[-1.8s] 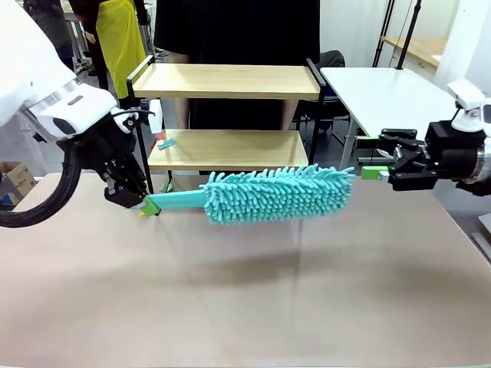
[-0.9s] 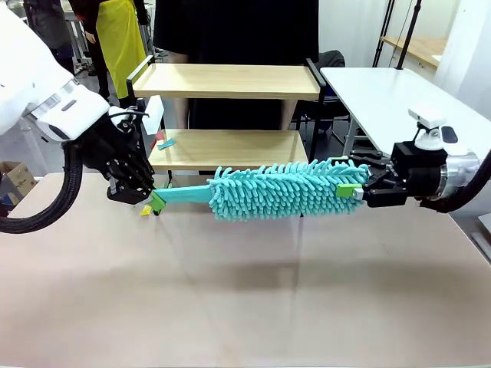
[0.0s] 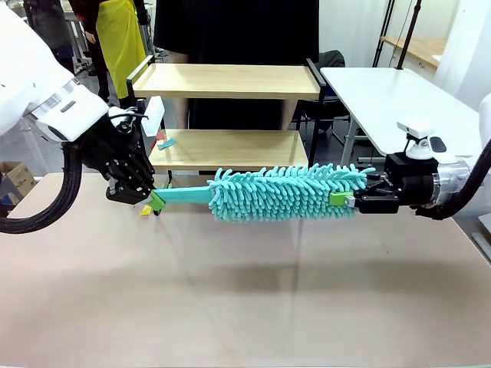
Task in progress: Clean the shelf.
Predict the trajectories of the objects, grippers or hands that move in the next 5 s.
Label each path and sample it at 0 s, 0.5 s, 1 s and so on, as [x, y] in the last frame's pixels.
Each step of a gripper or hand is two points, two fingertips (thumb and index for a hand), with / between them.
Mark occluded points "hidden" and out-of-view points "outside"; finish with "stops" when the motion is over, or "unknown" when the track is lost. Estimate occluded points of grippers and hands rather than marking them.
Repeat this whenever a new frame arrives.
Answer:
teal microfiber duster: [259, 194] [259, 194] [259, 193] [259, 195] [259, 195] [259, 195] [262, 156] [326, 20] [409, 8] [430, 58] [421, 114]
robot's left gripper: [163, 206]/[164, 201] [163, 206]/[164, 201] [162, 206]/[164, 201] [152, 213]/[161, 184] [123, 187]/[133, 164] [58, 168]/[73, 145] [53, 173]/[68, 150] stops
robot's right gripper: [320, 189]/[322, 193] [320, 193]/[324, 200] [320, 193]/[323, 197] [321, 194]/[324, 198] [321, 194]/[324, 198] [321, 194]/[324, 198] [325, 176]/[328, 180] [387, 47]/[387, 50] [462, 18]/[457, 18] [462, 76]/[456, 76] [440, 130]/[434, 129]

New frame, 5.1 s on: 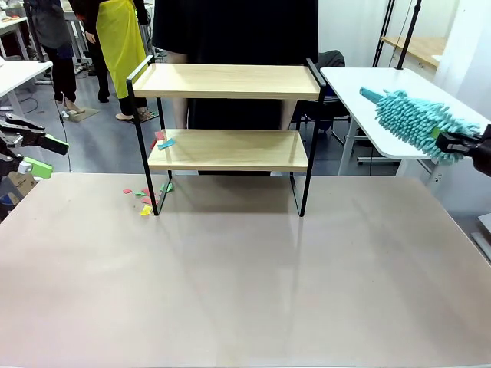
teal microfiber duster: [419, 125] [419, 125] [419, 125] [418, 125] [418, 125] [418, 124] [418, 123] [418, 120] [420, 112] [413, 117] [364, 144]
human hand on the right: outside outside outside [397, 75]/[375, 116] [392, 93]/[374, 111] [392, 92]/[374, 111] [392, 91]/[374, 110] [392, 89]/[374, 108] [390, 83]/[373, 103] [386, 88]/[369, 107] [346, 119]/[336, 127]
robot's right gripper: [439, 133]/[433, 132] [439, 133]/[434, 133] [439, 133]/[434, 133] [439, 133]/[434, 133] [439, 133]/[434, 133] [439, 133]/[434, 133] [449, 133]/[429, 131] [482, 101]/[454, 99] outside outside outside

